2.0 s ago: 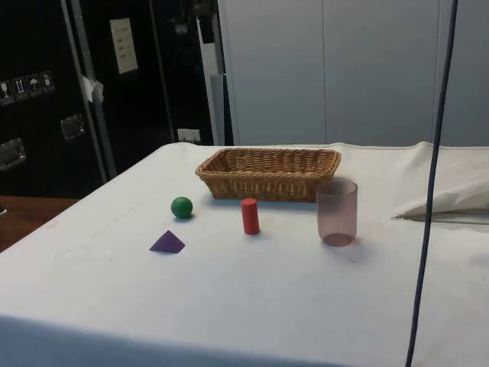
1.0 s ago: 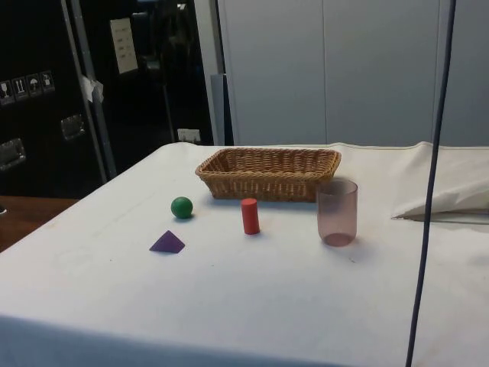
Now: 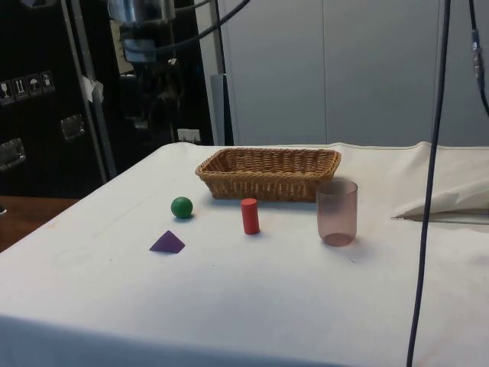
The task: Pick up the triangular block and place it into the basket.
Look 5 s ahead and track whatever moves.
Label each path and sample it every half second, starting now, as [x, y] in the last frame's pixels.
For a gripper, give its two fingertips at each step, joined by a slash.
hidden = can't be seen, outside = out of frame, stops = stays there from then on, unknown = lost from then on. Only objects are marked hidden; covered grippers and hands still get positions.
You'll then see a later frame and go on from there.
purple triangular block: [167, 243] [167, 243] [167, 243] [167, 243] [167, 243] [167, 243] [167, 243] [164, 237] [157, 217] [161, 191] [176, 170]
black robot gripper: [144, 148]/[170, 128] [145, 172]/[171, 151] [146, 197]/[172, 174] [148, 218]/[173, 195] [149, 233]/[173, 210] [150, 242]/[171, 222] [159, 244]/[171, 233] [159, 239]/[167, 232] [152, 219]/[160, 211] [155, 193]/[164, 186] [171, 172]/[179, 165]

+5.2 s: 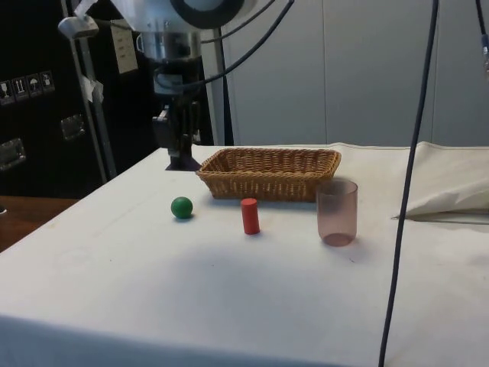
purple triangular block: [183, 162] [203, 152] [223, 142] [243, 137] [259, 143] [263, 153] [262, 161] [261, 166] [259, 167] [258, 169] [258, 173]
black robot gripper: [178, 164]/[186, 158] [198, 154]/[205, 148] [219, 144]/[225, 138] [239, 139]/[245, 133] [254, 144]/[260, 139] [259, 154]/[264, 149] [258, 162]/[263, 157] [257, 168]/[263, 161] [255, 169]/[264, 159] [253, 171]/[265, 157] [250, 165]/[264, 148]

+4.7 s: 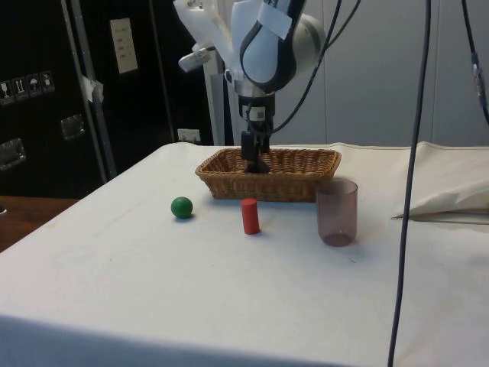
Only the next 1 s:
black robot gripper: [252, 172]/[265, 154] [249, 159]/[262, 142] [247, 145]/[261, 129]

